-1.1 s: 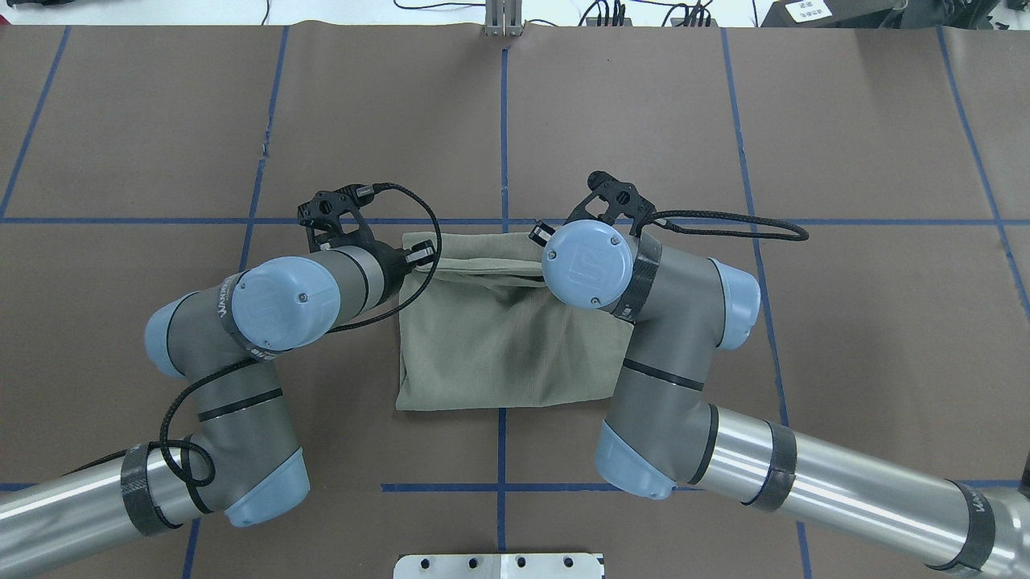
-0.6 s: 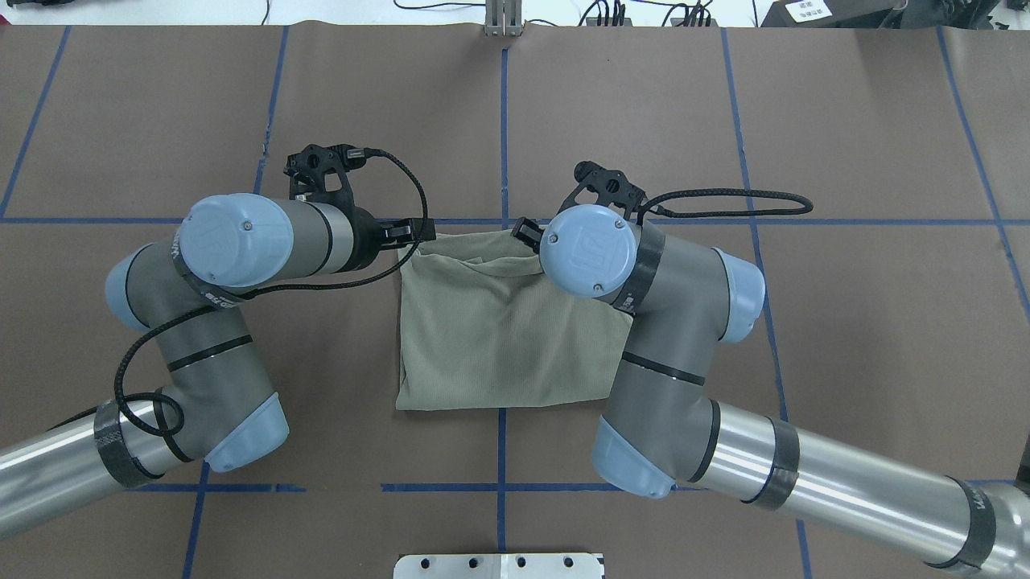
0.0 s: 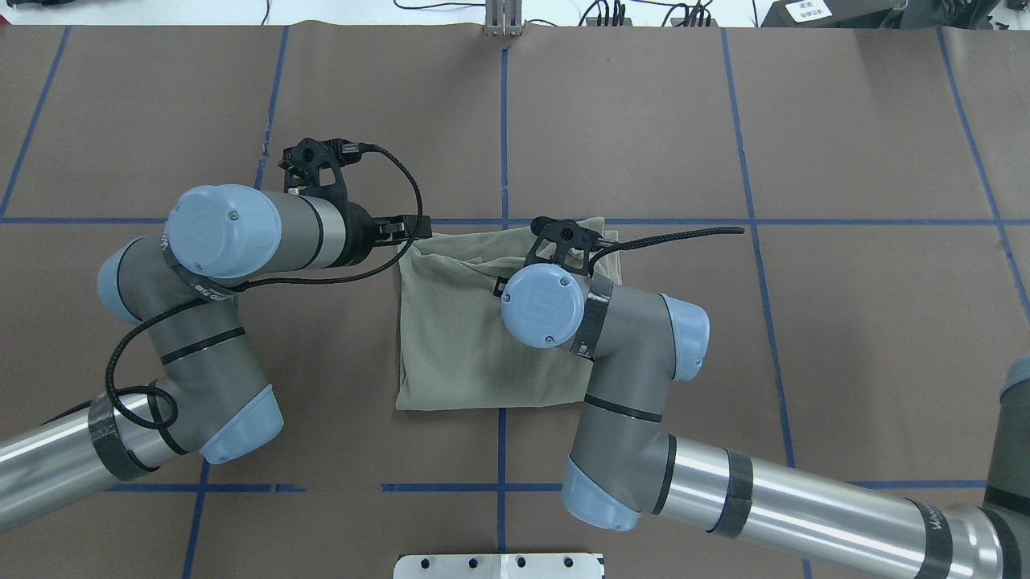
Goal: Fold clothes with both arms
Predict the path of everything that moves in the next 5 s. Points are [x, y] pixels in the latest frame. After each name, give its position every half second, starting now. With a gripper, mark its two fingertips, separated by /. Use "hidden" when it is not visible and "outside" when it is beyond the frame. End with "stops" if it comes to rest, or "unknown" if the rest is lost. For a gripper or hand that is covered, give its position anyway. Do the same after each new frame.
robot's left gripper: [369, 238]/[425, 231] [366, 239]/[422, 232] [366, 244]/[421, 237] [382, 269]/[437, 265] [405, 268]/[458, 265] [369, 218]/[423, 215] [331, 172]/[387, 175] [191, 111]/[255, 133] outside outside outside
robot's right gripper: [521, 290]/[577, 307] [570, 225]/[623, 239] [608, 180]/[663, 191] [584, 173]/[640, 186] [584, 173]/[640, 186] [588, 175]/[644, 188] [599, 182]/[657, 189] [721, 162]/[786, 157] [964, 156]/outside outside outside

